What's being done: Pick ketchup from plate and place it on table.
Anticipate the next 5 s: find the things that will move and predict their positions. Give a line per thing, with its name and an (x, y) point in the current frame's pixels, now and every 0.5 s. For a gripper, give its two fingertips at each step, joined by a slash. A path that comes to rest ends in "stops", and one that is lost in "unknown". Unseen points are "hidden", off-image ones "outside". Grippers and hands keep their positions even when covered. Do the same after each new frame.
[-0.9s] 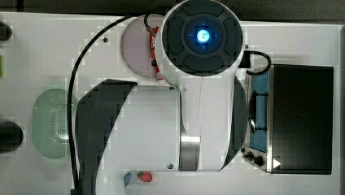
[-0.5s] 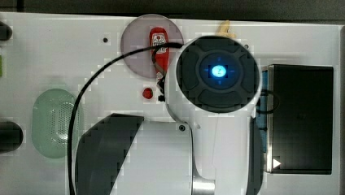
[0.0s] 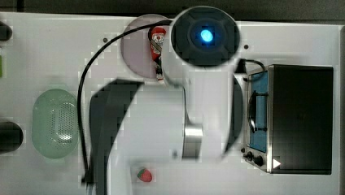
robot gripper: (160, 75)/(192, 75) (155, 64)/(183, 64) (151, 56)/(176, 56) (150, 52)/(173, 52) (150, 53)/(172, 53) (151, 53)/(171, 53) (153, 52)/(169, 52) (154, 52)/(172, 52) (163, 60)/(183, 61) (179, 87)/(199, 91) (176, 113)/(193, 116)

